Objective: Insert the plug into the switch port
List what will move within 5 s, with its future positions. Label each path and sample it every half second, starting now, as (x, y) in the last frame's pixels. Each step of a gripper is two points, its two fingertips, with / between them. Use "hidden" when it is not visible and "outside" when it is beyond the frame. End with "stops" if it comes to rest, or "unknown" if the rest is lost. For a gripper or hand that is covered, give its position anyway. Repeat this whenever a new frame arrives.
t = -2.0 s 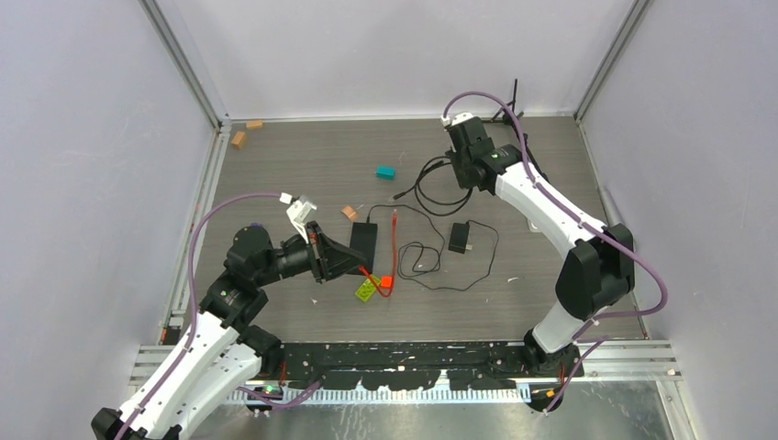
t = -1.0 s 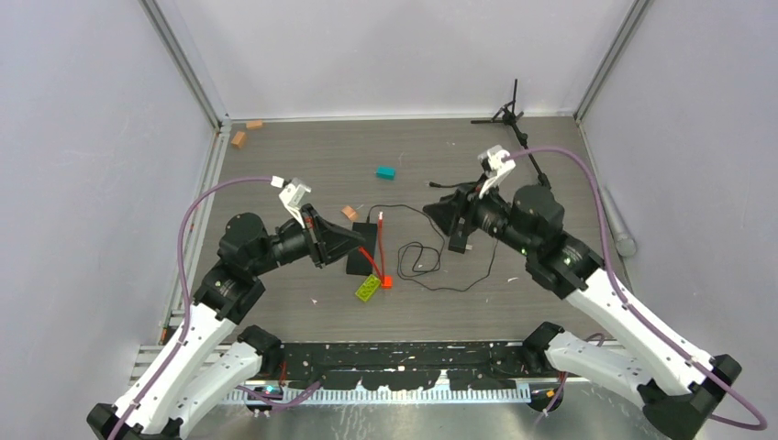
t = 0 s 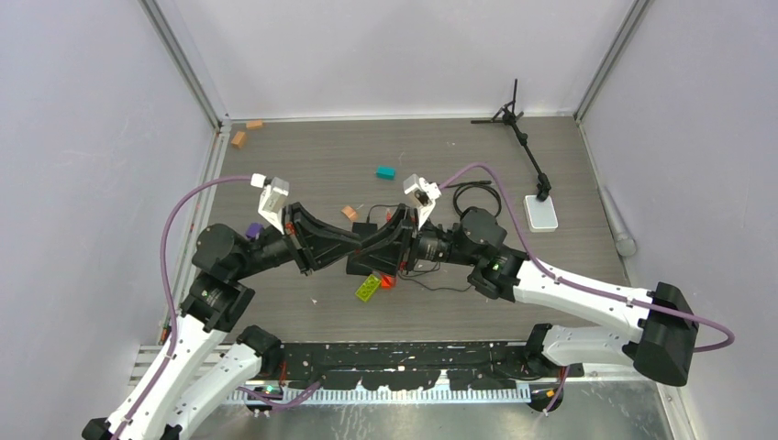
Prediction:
red ethernet cable: (388, 252) (389, 254) (397, 262) (400, 267) (402, 272) (404, 275) (388, 274) (402, 268) (480, 234) (470, 248) (464, 260)
robot's left gripper: (361, 237)/(362, 240) (361, 237)/(362, 240) (357, 228)/(363, 258) (348, 239)/(358, 263) (351, 243)/(359, 268) (351, 256)/(350, 288) (352, 261)/(350, 294) (348, 242)/(357, 266) (330, 243)/(355, 245) (332, 250)/(357, 250) (322, 251)/(348, 250)
robot's right gripper: (352, 256)/(353, 247) (350, 254)/(351, 247) (365, 250)/(365, 249) (411, 244)/(412, 243) (372, 304)/(372, 301) (347, 311)/(347, 309) (343, 314)/(343, 312) (348, 297)/(348, 294) (405, 211)/(406, 210) (407, 248)/(408, 247) (383, 276)/(384, 275)

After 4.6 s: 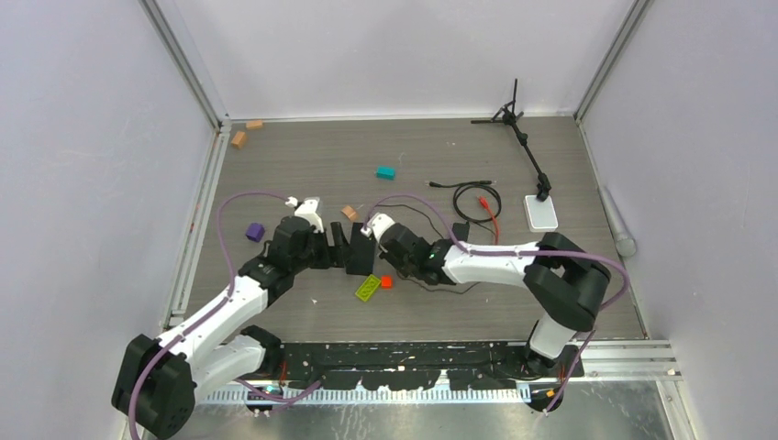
red ethernet cable: (469, 252) (462, 263) (455, 271) (452, 273) stops
lime green brick: (367, 288) (358, 295) (353, 299) stops
small red-orange cube: (387, 282) (376, 295) (368, 304) stops
robot's left gripper: (328, 250)/(353, 250) (321, 252)/(346, 252) (323, 256)/(349, 255) (333, 254)/(355, 253) (340, 254)/(358, 253) (344, 252)/(359, 251) stops
robot's right gripper: (401, 258)/(402, 257) (377, 284)/(378, 283) (383, 280)/(384, 279) (385, 274)/(386, 273) (382, 275)/(382, 274) stops

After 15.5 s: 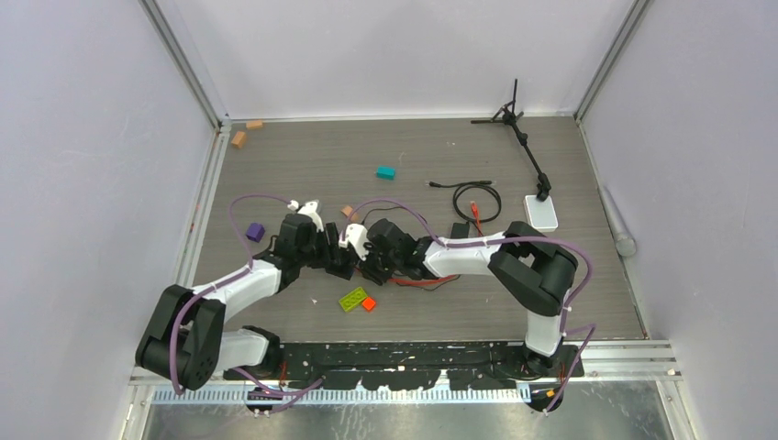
robot's left gripper: (331, 255)/(348, 253) (333, 255)/(349, 253) (335, 255)/(348, 253) (344, 250)/(355, 249) (342, 252)/(353, 251) (341, 253)/(352, 252) (335, 258)/(349, 257) (318, 251)/(342, 249) (310, 253)/(335, 252) stops
robot's right gripper: (365, 276)/(369, 267) (365, 273)/(367, 267) (365, 271)/(367, 268) (369, 272)/(370, 269) (373, 266)/(375, 263) (371, 267)/(372, 264) (367, 273)/(369, 269) (372, 255)/(378, 245) (426, 212)/(439, 210) (489, 195)/(509, 203) (531, 186)/(558, 202)

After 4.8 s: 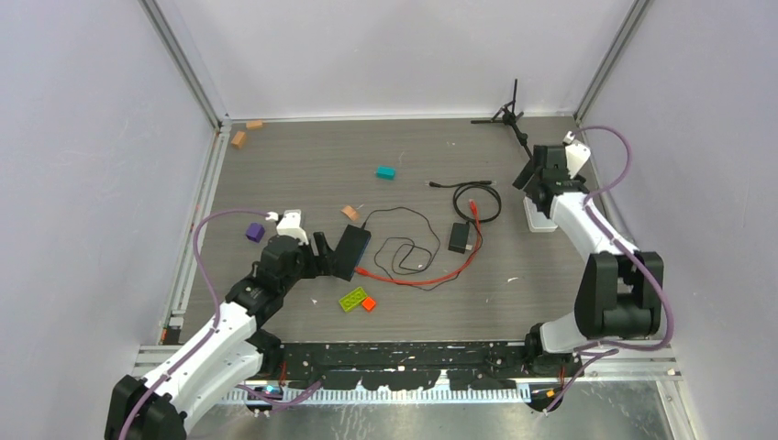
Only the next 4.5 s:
small white box: (541, 213) (541, 213) (541, 213) (528, 206) (524, 203) (523, 203) (519, 205) (502, 207) (439, 176) (411, 171)
robot's right gripper: (526, 185)/(552, 201) (543, 190)/(567, 209) (541, 190)/(557, 212) (525, 192)/(540, 213) (519, 197)/(541, 215) (516, 195)/(539, 211) (516, 195)/(536, 209) (499, 195)/(520, 209) (422, 166)/(445, 172) (402, 167)/(426, 170)

